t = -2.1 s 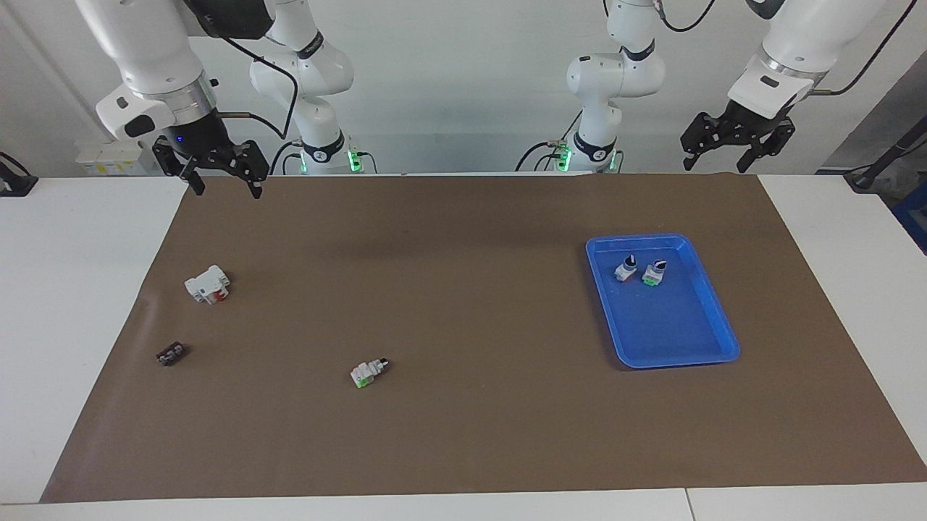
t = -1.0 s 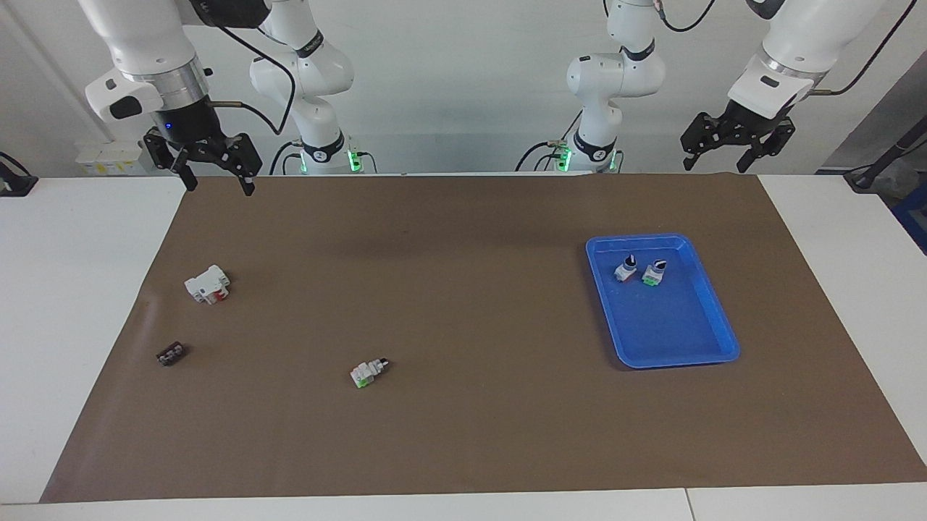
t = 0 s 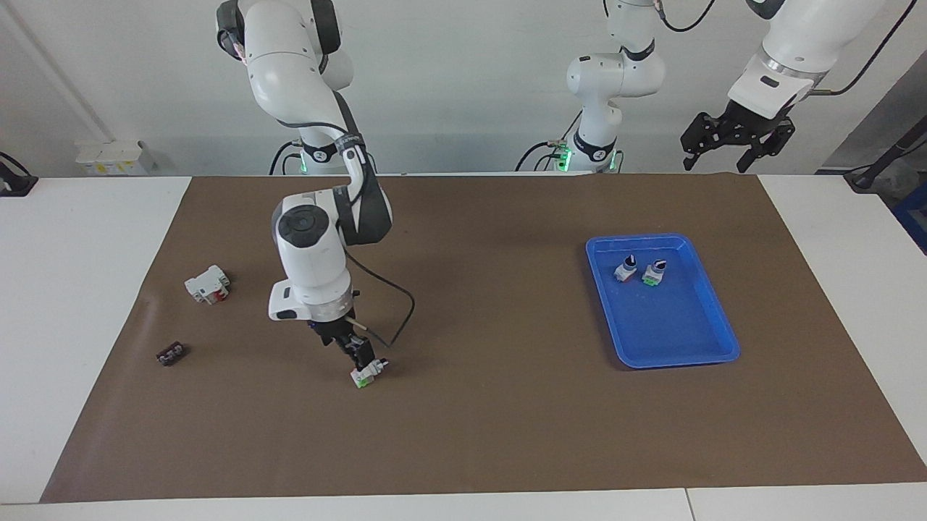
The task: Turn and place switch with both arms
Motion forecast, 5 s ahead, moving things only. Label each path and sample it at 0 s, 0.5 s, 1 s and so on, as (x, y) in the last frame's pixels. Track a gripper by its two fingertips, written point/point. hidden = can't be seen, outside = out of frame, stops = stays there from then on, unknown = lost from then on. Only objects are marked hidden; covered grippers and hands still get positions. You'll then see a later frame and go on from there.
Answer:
white and green rotary switch: (369, 372) (369, 372) (364, 375) (362, 375) (363, 375) (367, 376) (397, 349) (483, 286) (544, 252) (552, 250) (552, 250)
robot's left gripper: (691, 166)/(741, 167) (691, 166)/(741, 167) (691, 166)/(741, 167) (691, 166)/(741, 167) (691, 166)/(741, 167) (691, 166)/(741, 167) (691, 166)/(741, 167) (683, 156)/(732, 157) (653, 152)/(691, 153) (647, 183)/(656, 173) (659, 199)/(635, 174)
robot's right gripper: (327, 344)/(358, 367) (346, 349)/(372, 375) (340, 354)/(364, 380) (345, 366)/(362, 396) (346, 366)/(359, 398) (358, 378)/(362, 390) (388, 355)/(389, 368) (496, 276)/(498, 290) (543, 251)/(544, 266) stops

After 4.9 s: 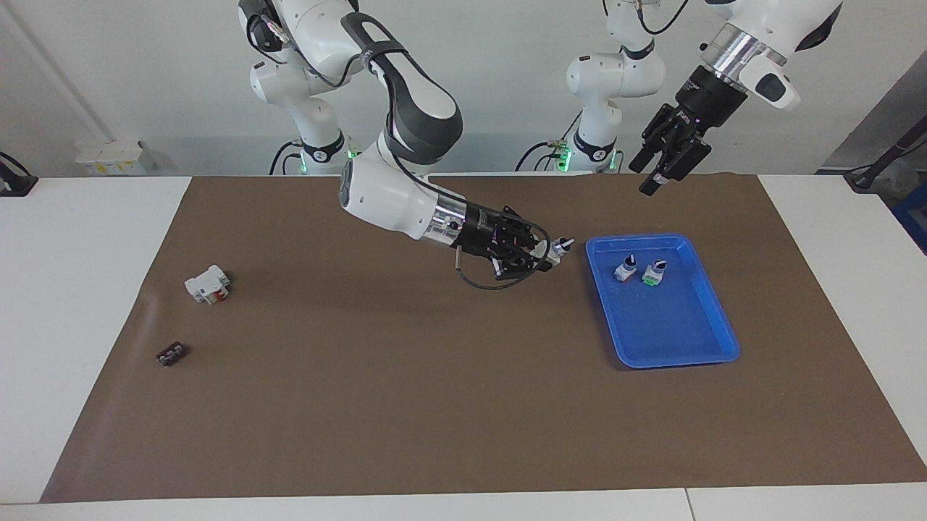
robot's left gripper: (654, 196)/(635, 172) (671, 218)/(632, 192) (633, 250)/(599, 222) (604, 246)/(581, 224) (599, 249)/(579, 230) (589, 242)/(576, 229) (583, 237)/(579, 232) (583, 238)/(575, 230) (582, 238)/(576, 231) (580, 237)/(576, 232) (575, 236)/(572, 231)

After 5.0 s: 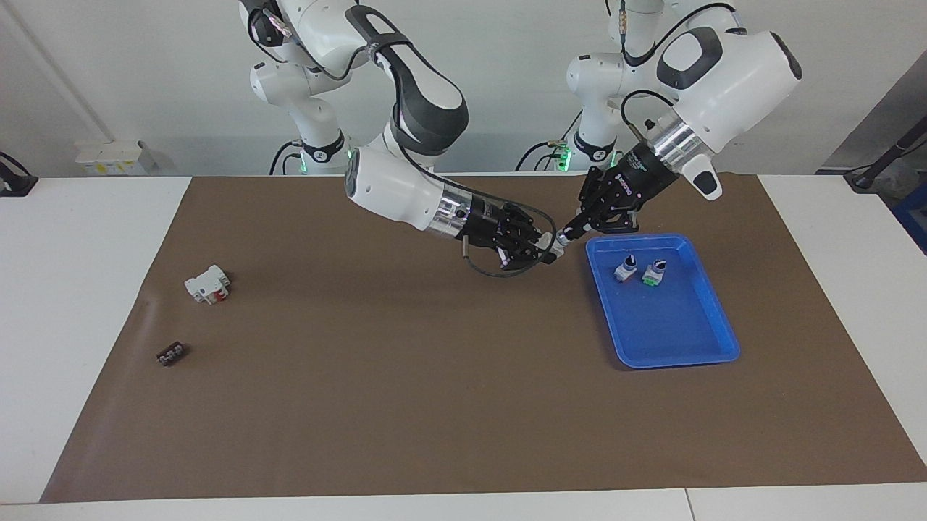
white and green rotary switch: (553, 243) (552, 243) (552, 243) (552, 240) (552, 237) (551, 237) (544, 229) (556, 236) (591, 263) (633, 290) (643, 291)
robot's left gripper: (575, 236)/(572, 231) (572, 235)/(571, 232) (570, 234)/(571, 233) (569, 231)/(572, 231) (570, 230)/(573, 230) (570, 228)/(574, 228) (561, 218)/(564, 218) (568, 226)/(572, 226) (607, 259)/(611, 259) (650, 282)/(654, 282) (649, 281)/(654, 281)
robot's right gripper: (551, 245)/(553, 259) (549, 245)/(551, 258) (549, 244)/(551, 257) (549, 242)/(552, 255) (550, 241)/(553, 254) (550, 240)/(553, 253) (542, 227)/(550, 261) (493, 211)/(502, 241) (379, 243)/(403, 263) (298, 257)/(339, 270) (213, 213)/(260, 221)

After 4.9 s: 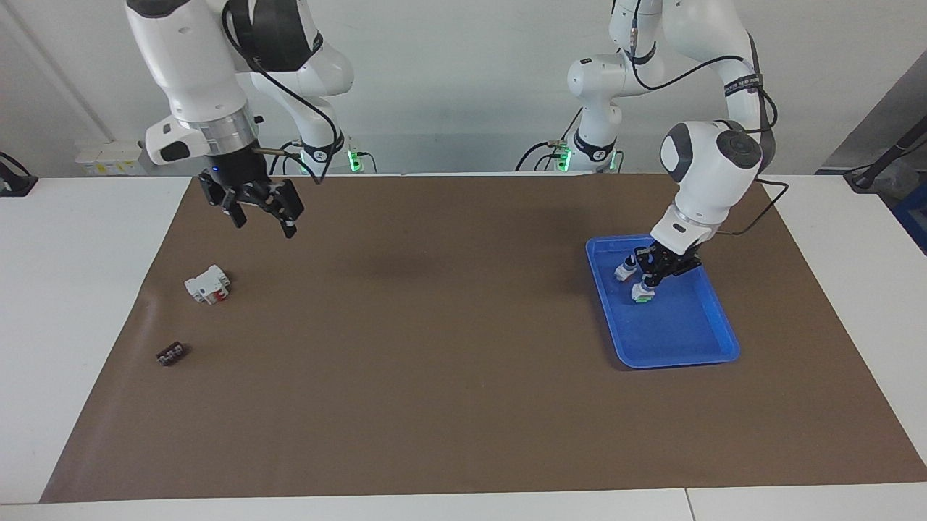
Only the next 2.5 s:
robot's left gripper: (650, 281)/(655, 282) (639, 274)/(669, 277) (661, 242)/(706, 245) (696, 193)/(747, 196) (707, 171)/(759, 173) (706, 170)/(756, 170)
robot's right gripper: (226, 217)/(273, 226) (193, 189)/(241, 196) (198, 175)/(247, 181) (195, 173)/(246, 177) (187, 174)/(240, 178) (187, 174)/(239, 178)

